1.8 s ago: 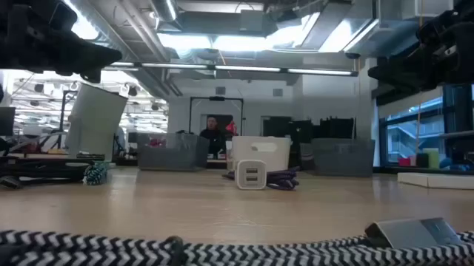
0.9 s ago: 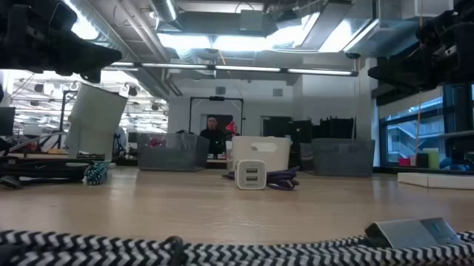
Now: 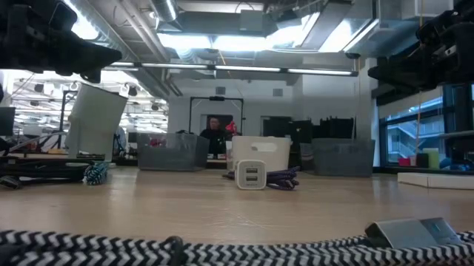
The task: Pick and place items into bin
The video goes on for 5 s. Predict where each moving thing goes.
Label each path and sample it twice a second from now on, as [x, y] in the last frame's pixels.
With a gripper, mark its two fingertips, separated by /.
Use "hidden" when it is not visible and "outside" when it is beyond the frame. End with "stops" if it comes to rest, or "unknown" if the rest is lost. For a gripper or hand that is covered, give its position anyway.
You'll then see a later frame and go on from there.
robot's right gripper: [370, 72]/[369, 73] [372, 65]/[372, 66] [356, 17]/[356, 17] [367, 65]/[367, 66] [451, 73]/[454, 78] outside outside outside outside outside [454, 45]/[453, 58]

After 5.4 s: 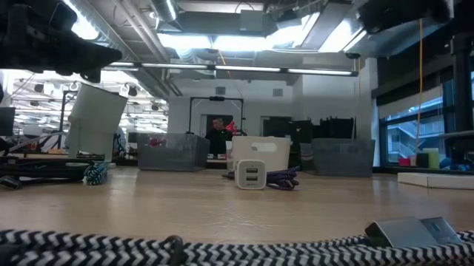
robot's left gripper: [121, 55]/[121, 55] [122, 55]/[121, 54] [126, 36]/[126, 36] [136, 23]/[135, 23] [157, 14]/[157, 14] [160, 29]/[162, 26] [164, 35]/[167, 29] [162, 54]/[165, 53] [137, 74]/[144, 74] [109, 105]/[122, 108] [89, 128]/[115, 138]
robot's right gripper: [360, 24]/[368, 32] [325, 54]/[333, 58] [320, 111]/[327, 114] [325, 144]/[330, 144] [326, 163]/[334, 162] [328, 143]/[337, 143] [349, 35]/[353, 40] [346, 48]/[346, 49] [357, 90]/[357, 90] [370, 96]/[369, 96] [375, 98]/[375, 99]

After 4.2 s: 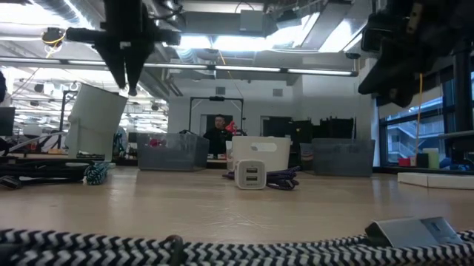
teal braided cable: [96, 173] [96, 173] [96, 173] [97, 173] [114, 152] [156, 99] [165, 99] [166, 112] [167, 125] [169, 141] [170, 156]
robot's left gripper: [122, 91]/[131, 91] [101, 115]/[121, 121] [89, 149]/[115, 158] [85, 179]/[110, 184] [105, 176]/[106, 176] [163, 117]/[164, 117] [184, 67]/[185, 67] [182, 102]/[182, 102] [182, 125]/[183, 125] [180, 141]/[183, 141] [179, 140]/[186, 140]
robot's right gripper: [360, 91]/[360, 91] [374, 98]/[374, 98] [377, 98]/[376, 98] [377, 97]/[377, 98] [376, 97]/[376, 97] [377, 97]/[376, 97] [369, 88]/[369, 89] [358, 82]/[358, 82] [356, 83]/[356, 84] stops

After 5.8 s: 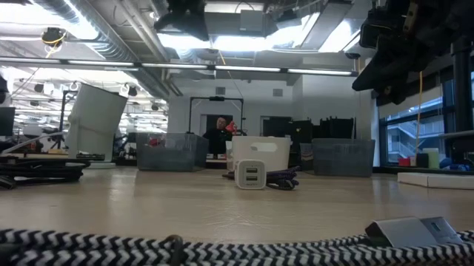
flat white box: [441, 180] [441, 180] [441, 180] [441, 180] [441, 180] [451, 181] [444, 182] [409, 181] [374, 180] [371, 171] [298, 106]
robot's left gripper: [206, 41]/[207, 40] [223, 42]/[223, 42] [224, 70]/[224, 70] [207, 39]/[207, 39] [181, 16]/[181, 16] [180, 14]/[180, 14] [181, 14]/[180, 14] [180, 14]/[180, 14] [180, 14]/[180, 14] [180, 14]/[180, 14] [182, 10]/[182, 10]
robot's right gripper: [354, 87]/[354, 87] [347, 65]/[347, 65] [367, 30]/[367, 30] [413, 92]/[413, 92] [473, 149]/[465, 149] [466, 180]/[446, 175] outside/[464, 190] [470, 194]/[468, 194] [363, 179]/[363, 179] [364, 170]/[364, 170] [318, 111]/[318, 111]

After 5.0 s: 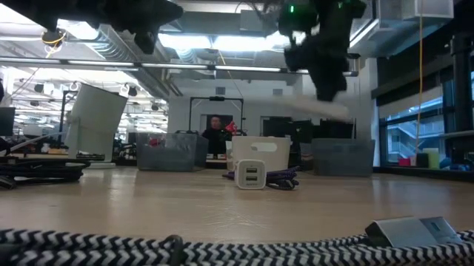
flat white box: [298, 106] [274, 70] [255, 98] [255, 135] [256, 144] [257, 145] [258, 147] [258, 148] stops
robot's left gripper: [182, 10]/[182, 10] outside [158, 6]/[158, 5] outside outside [135, 0]/outside [133, 0]/outside [133, 0]/[133, 0] outside [132, 0]/outside [146, 31]/[146, 31]
robot's right gripper: [318, 111]/[318, 111] [274, 58]/[274, 58] [261, 102]/[261, 102] [264, 137]/[264, 137] [261, 138]/[264, 139] [260, 138]/[268, 140] [263, 139]/[275, 141] [263, 139]/[272, 140] [259, 137]/[264, 138] [264, 121]/[266, 121] [277, 72]/[277, 72]

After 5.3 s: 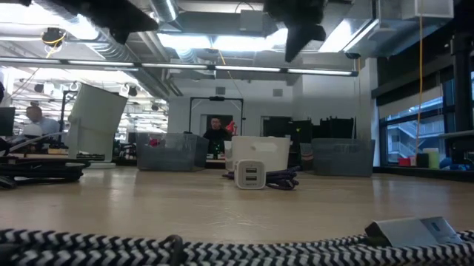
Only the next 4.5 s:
coiled black cable: [41, 171] [41, 171] [41, 171] [41, 171] [41, 171] [41, 171] [49, 166] [60, 170] stops
robot's left gripper: [158, 26]/[158, 26] [163, 31]/[163, 31] [126, 82]/[126, 82] [81, 119]/[92, 119] [56, 129]/[70, 131] [27, 136]/[42, 140] outside/[6, 176] outside/[19, 163] [26, 146]/[46, 151] [30, 160]/[55, 164]
robot's right gripper: [288, 63]/[288, 63] [350, 87]/[350, 87] [396, 104]/[396, 104] [401, 104]/[401, 104] stops

